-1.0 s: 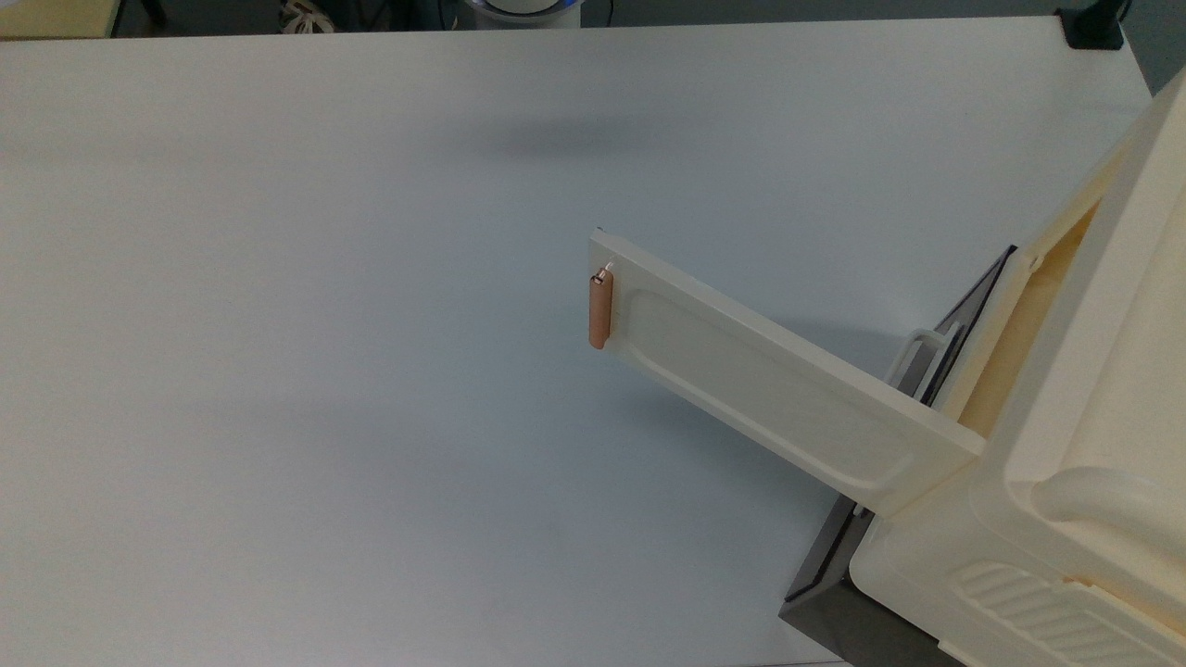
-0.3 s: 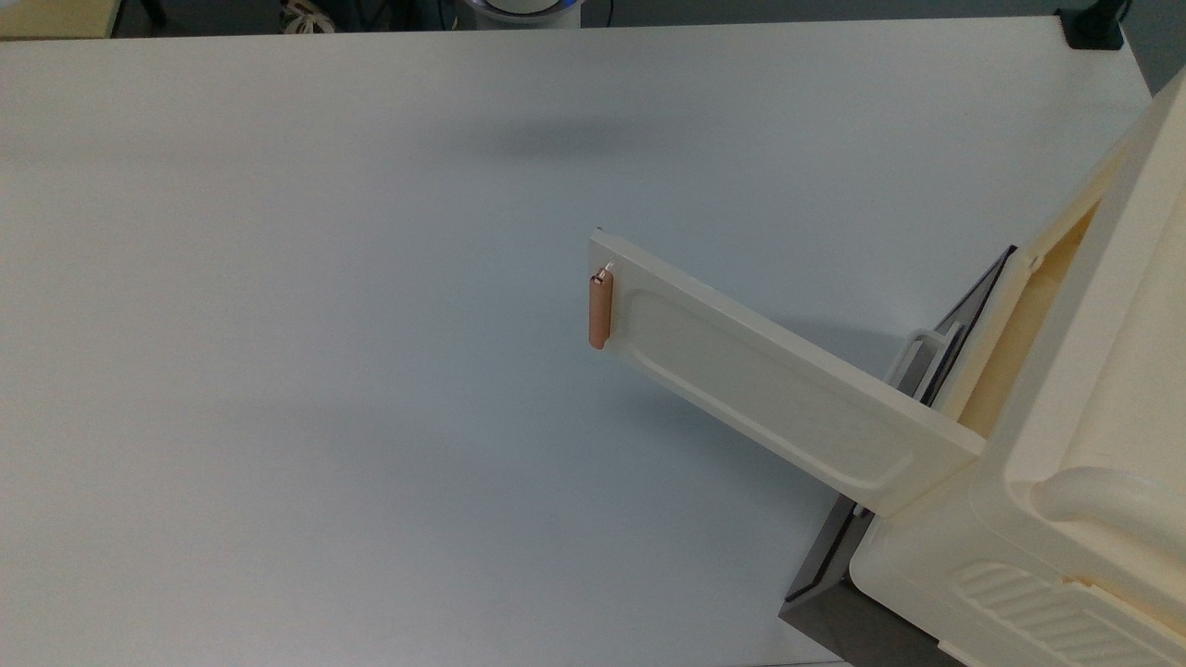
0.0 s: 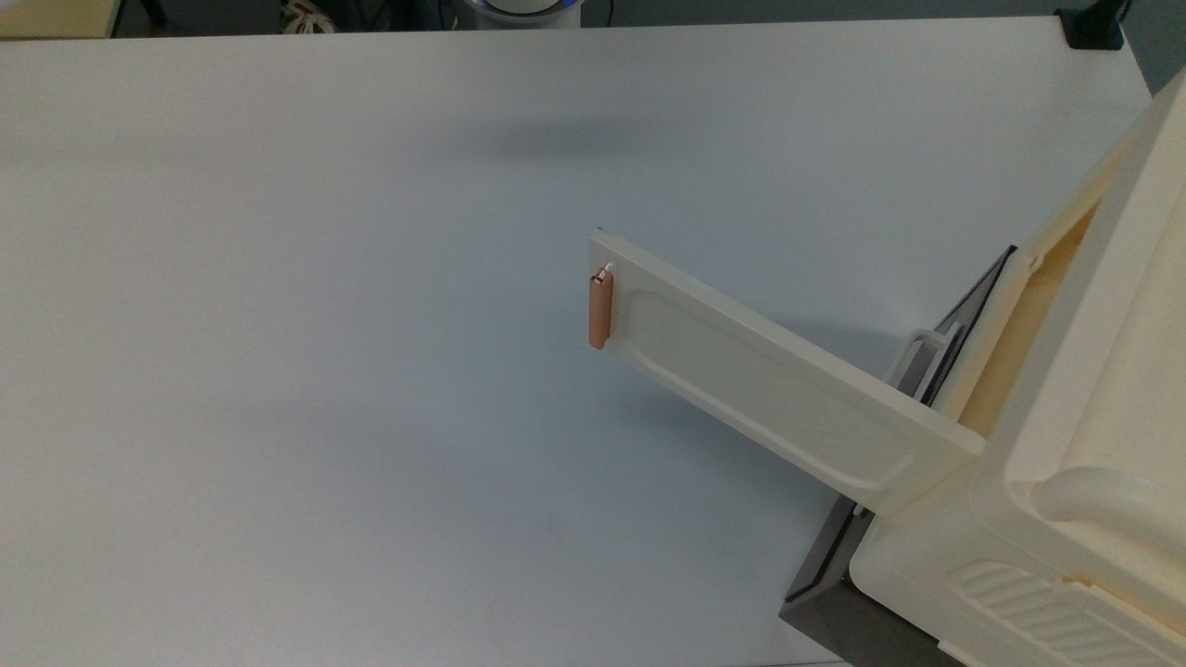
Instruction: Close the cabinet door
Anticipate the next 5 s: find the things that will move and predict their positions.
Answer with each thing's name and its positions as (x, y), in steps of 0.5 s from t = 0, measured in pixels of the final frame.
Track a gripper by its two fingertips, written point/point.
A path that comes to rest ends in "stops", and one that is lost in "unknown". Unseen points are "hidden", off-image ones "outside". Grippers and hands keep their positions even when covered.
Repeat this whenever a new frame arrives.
cream cabinet door with copper handle: (769, 378) (769, 378) (769, 378) (769, 378) (769, 378) (769, 378) (776, 379) (864, 324) (965, 319) (1000, 335) (996, 332)
gripper: outside/(448, 0) (383, 6)/(420, 8) (418, 49)/(434, 50) (518, 169)/(526, 170) (576, 273)/(581, 274) (567, 285)/(573, 285) (593, 297)/(598, 298) (722, 198)/(727, 199) (795, 175)/(813, 176) (855, 182)/(887, 173) (942, 207)/(969, 193)

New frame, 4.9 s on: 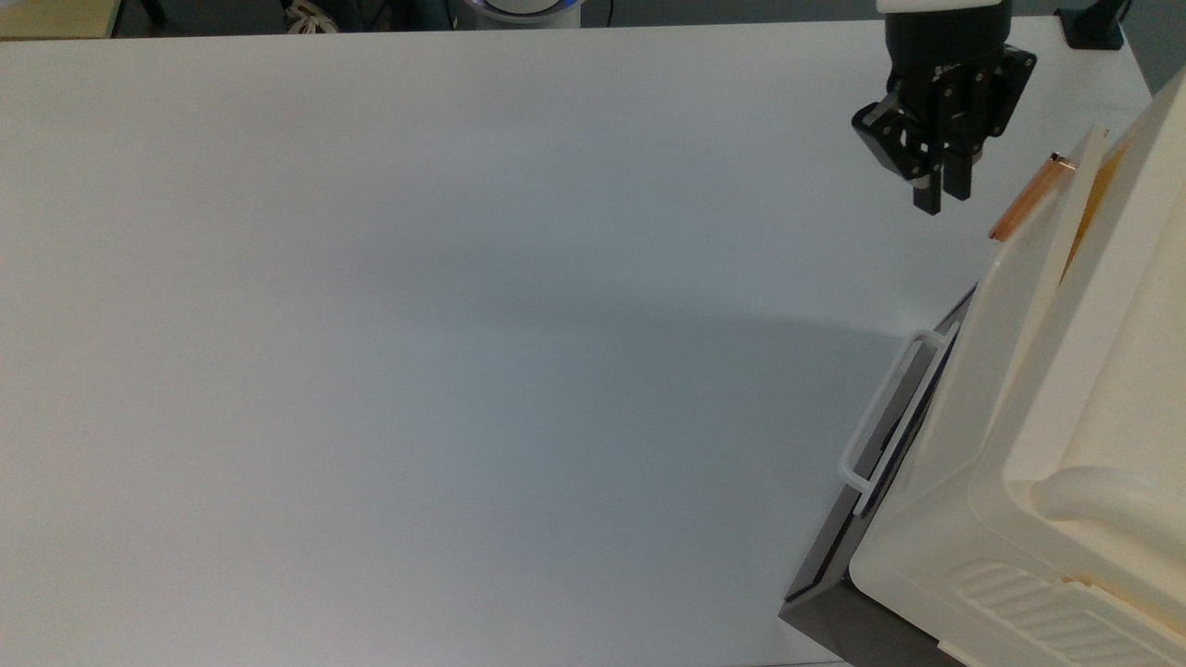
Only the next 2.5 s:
gripper: (927, 208)/(954, 195) (1017, 210)/(1043, 195) (1020, 221)/(1046, 207) (719, 116)/(749, 107) (478, 41)/(584, 39) (421, 46)/(526, 51)

